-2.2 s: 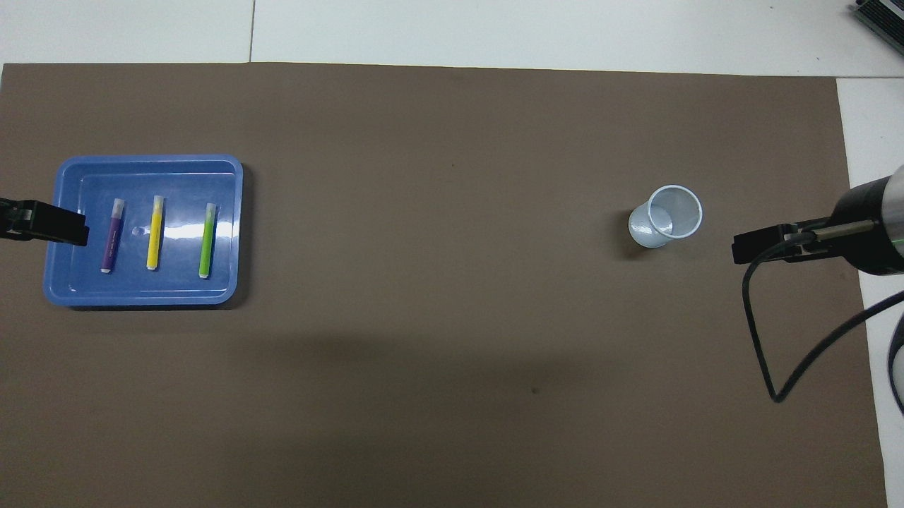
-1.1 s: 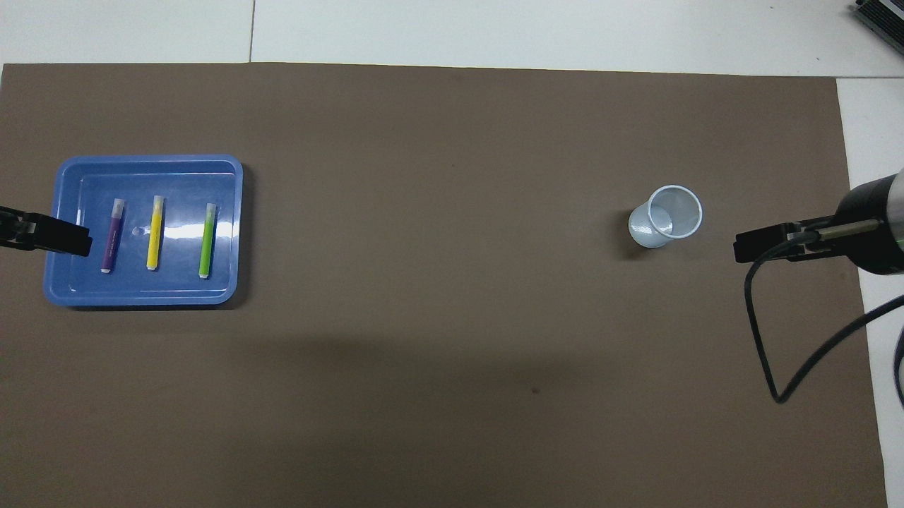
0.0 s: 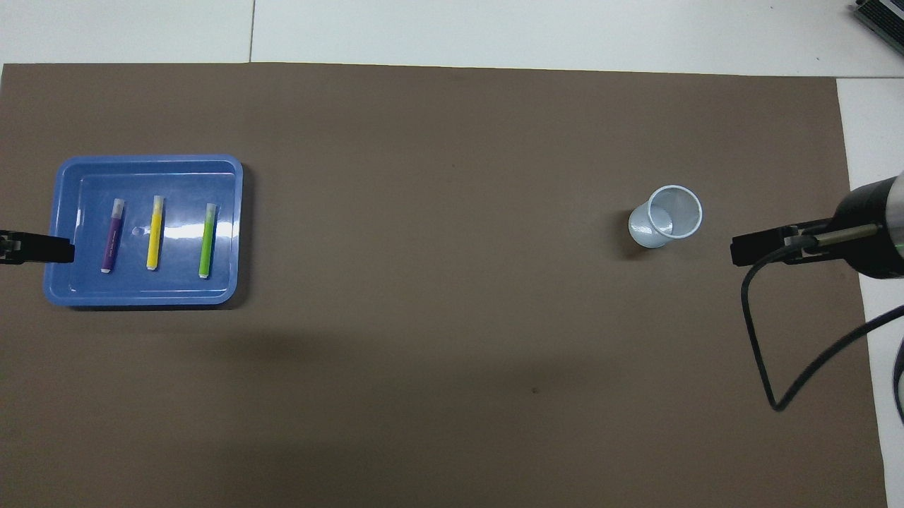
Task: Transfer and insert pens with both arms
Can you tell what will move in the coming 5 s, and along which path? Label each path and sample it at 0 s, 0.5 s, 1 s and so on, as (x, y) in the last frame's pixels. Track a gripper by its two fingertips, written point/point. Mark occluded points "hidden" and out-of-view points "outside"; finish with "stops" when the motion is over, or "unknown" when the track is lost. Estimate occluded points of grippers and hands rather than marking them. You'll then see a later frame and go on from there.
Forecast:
robot's left gripper: (72, 248)/outside (88, 245)/(23, 236) (121, 230)/(64, 222) (170, 210)/(122, 206) (203, 205)/(157, 205) (215, 216)/(170, 217) (219, 223)/(175, 224) (217, 222)/(177, 224) (218, 224)/(182, 225) (219, 228)/(187, 229) (213, 228)/(195, 229)
robot's right gripper: (819, 244)/(736, 254) (819, 244)/(736, 254) (818, 244)/(735, 254) (820, 245)/(737, 254) (823, 250)/(740, 260) (825, 251)/(741, 261) (830, 249)/(746, 261) (822, 250)/(740, 263) (794, 256)/(715, 270) (794, 258)/(713, 274) (706, 259)/(640, 264)

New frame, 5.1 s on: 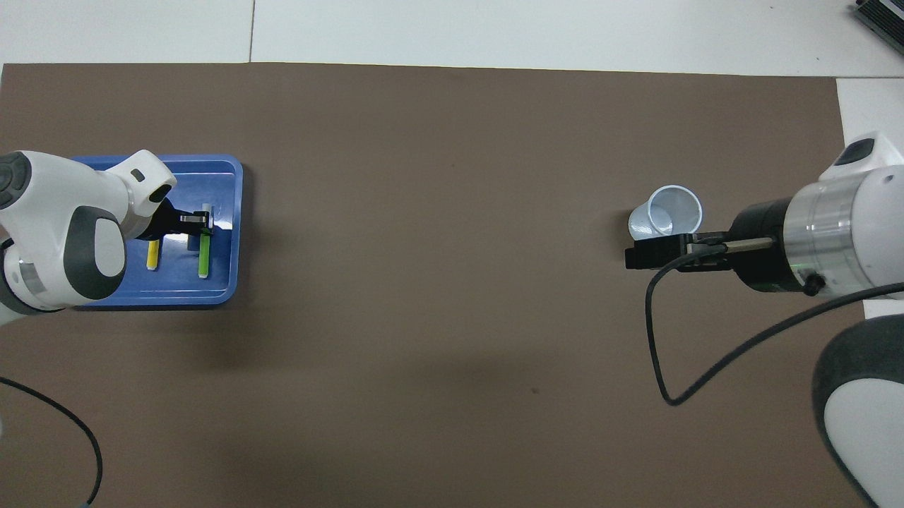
green pen: (205, 240) (200, 243) (189, 238) (190, 238) (232, 250) (296, 243) (363, 232) (418, 222) (433, 225) (439, 227) (440, 227)
robot's left gripper: (212, 228)/(196, 229) (210, 231)/(202, 231) (187, 221)/(179, 221) (192, 228)/(184, 231) (251, 236)/(244, 242) (310, 230)/(306, 240) (375, 224)/(373, 234) (412, 214)/(411, 225) (427, 218)/(426, 229) stops
robot's right gripper: (697, 259)/(632, 259) (678, 268)/(614, 258) (637, 274)/(577, 249) (565, 277)/(510, 240) (525, 283)/(470, 246) (513, 272)/(463, 233) (490, 260)/(441, 220) (480, 253)/(433, 217) (478, 250)/(435, 217) (476, 242)/(441, 218) (469, 237)/(447, 222)

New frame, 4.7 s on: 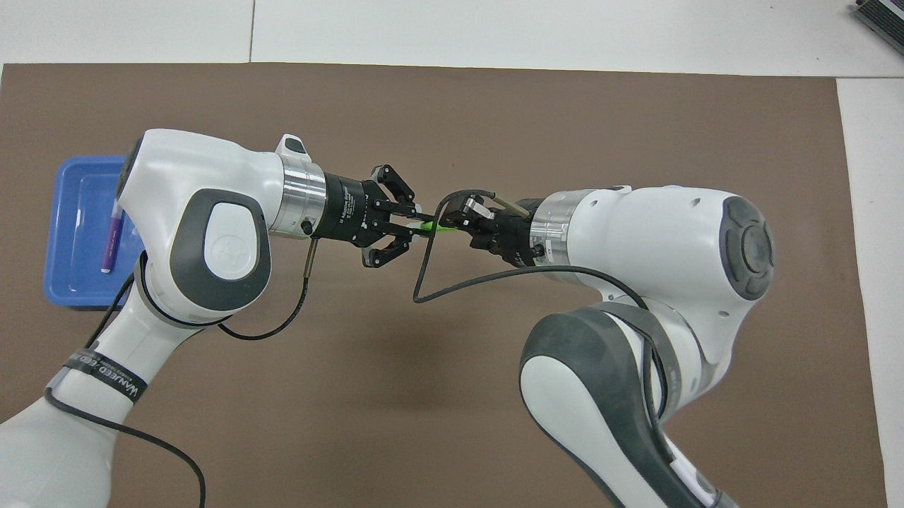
green pen: (439, 227) (441, 227) (442, 226) (444, 226) (509, 206) (586, 192) (657, 176) (681, 175) (684, 195) (684, 209) (684, 215)
robot's left gripper: (431, 219)/(431, 230) (431, 219)/(431, 230) (432, 220)/(431, 231) (426, 209)/(424, 237) (389, 209)/(375, 266) (334, 216)/(302, 262) (277, 215)/(235, 248) (217, 209)/(168, 218) (178, 194)/(131, 198) (172, 197)/(126, 198) (179, 208)/(134, 209)
robot's right gripper: (473, 239)/(444, 219) (465, 234)/(450, 224) (460, 231)/(451, 225) (461, 231)/(452, 224) (510, 209)/(500, 205) (588, 196)/(577, 198) (681, 172)/(671, 179) (700, 168)/(690, 175) (706, 191)/(697, 197) (704, 208)/(695, 213) (720, 199)/(680, 223)

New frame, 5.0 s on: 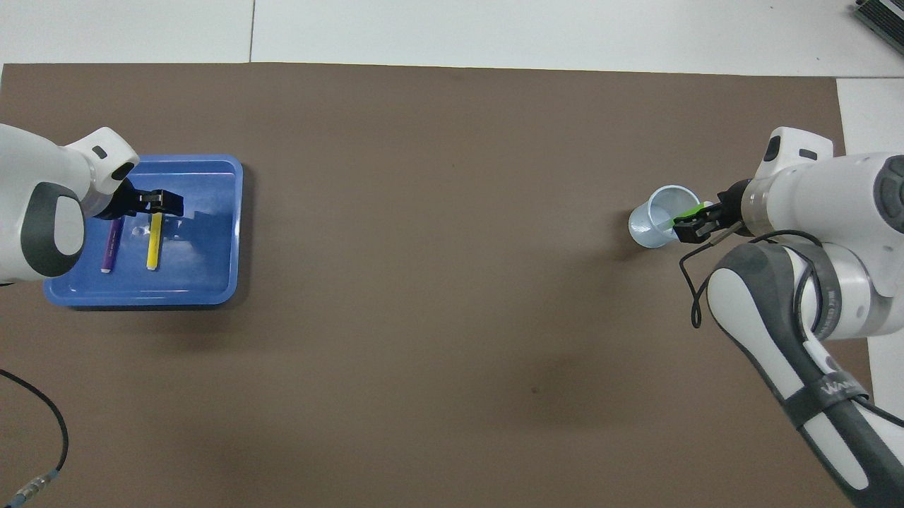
green pen: (684, 216) (667, 204) (670, 212) (674, 212) hidden hidden hidden hidden (674, 212) stops
yellow pen: (155, 233) (155, 233) (155, 233) (155, 233) (155, 233) (156, 235) (157, 237) (154, 234) (180, 238) (210, 248) (237, 246)
robot's left gripper: (179, 209)/(135, 210) (183, 218)/(141, 218) (172, 223)/(132, 224) (171, 225)/(144, 226) (167, 226)/(148, 226) (164, 227)/(153, 227) (163, 232)/(154, 232) (160, 219)/(151, 220) (183, 230)/(175, 234) (216, 244)/(209, 250) (244, 246)/(238, 254)
robot's right gripper: (720, 199)/(680, 223) (708, 183)/(665, 207) (655, 181)/(605, 195) (602, 198)/(551, 190) (569, 212)/(523, 187) (550, 215)/(507, 181) (511, 224)/(469, 183) (479, 240)/(433, 203) (452, 251)/(405, 216) (453, 254)/(405, 219) (431, 261)/(383, 229)

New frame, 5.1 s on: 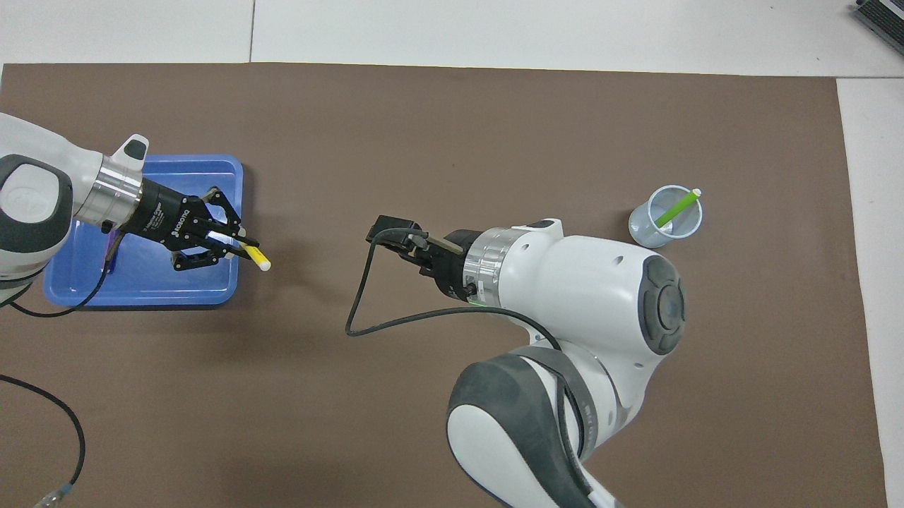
yellow pen: (243, 246) (292, 249) (333, 249) (357, 248) (366, 250) (367, 248) (368, 246) (370, 246) (373, 244) (388, 238) (462, 215)
robot's left gripper: (252, 244)/(247, 253) (305, 244)/(301, 254) (341, 245)/(337, 255) (375, 245)/(372, 255) (376, 243)/(372, 254) (375, 243)/(372, 254) (373, 241)/(370, 252) (372, 240)/(369, 250) (372, 239)/(369, 250) (365, 223)/(347, 271) (318, 223)/(288, 275)
robot's right gripper: (423, 266)/(375, 235) (405, 267)/(357, 236) (405, 266)/(358, 236) (405, 266)/(358, 236) (409, 262)/(363, 232) (399, 255)/(369, 235) (396, 249)/(380, 239) (395, 247)/(386, 241) (395, 246)/(386, 241) (404, 238)/(395, 232) (479, 208)/(470, 205)

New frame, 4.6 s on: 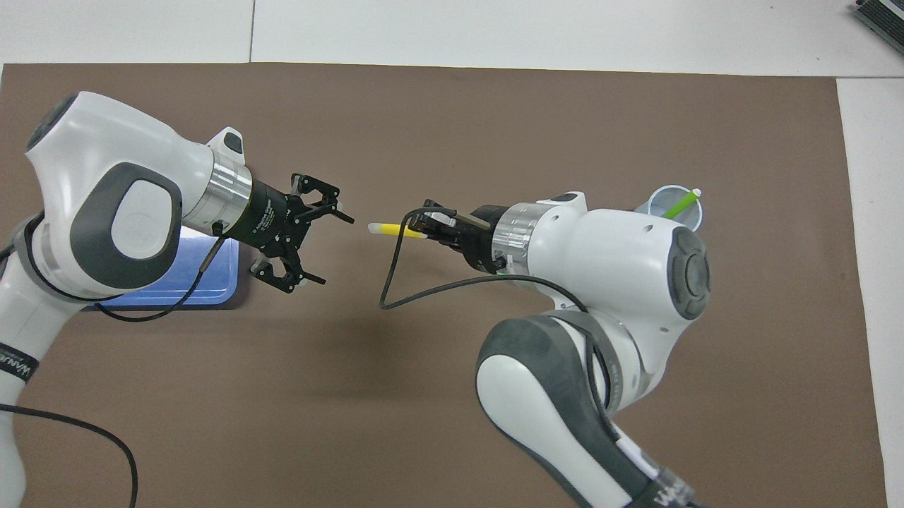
yellow pen: (403, 231) (484, 209) (594, 193) (662, 185) (685, 194) (690, 206) (681, 212) (664, 224) (664, 224) (664, 224) hidden
robot's left gripper: (352, 220)/(327, 276) (307, 224)/(276, 275) (280, 227)/(237, 264) (249, 214)/(199, 234) (196, 203)/(141, 206) (164, 182)/(111, 185) (141, 186)/(91, 187) (128, 195)/(79, 193) (129, 207)/(81, 203) (134, 214)/(88, 210) (134, 223)/(91, 219)
robot's right gripper: (420, 230)/(411, 225) (505, 203)/(495, 202) (606, 181)/(596, 185) (689, 174)/(680, 181) (713, 184)/(704, 191) (709, 194)/(700, 200) (726, 182)/(688, 210) (726, 165)/(677, 201) (684, 167)/(630, 191) (633, 188)/(578, 192) (582, 210)/(528, 197)

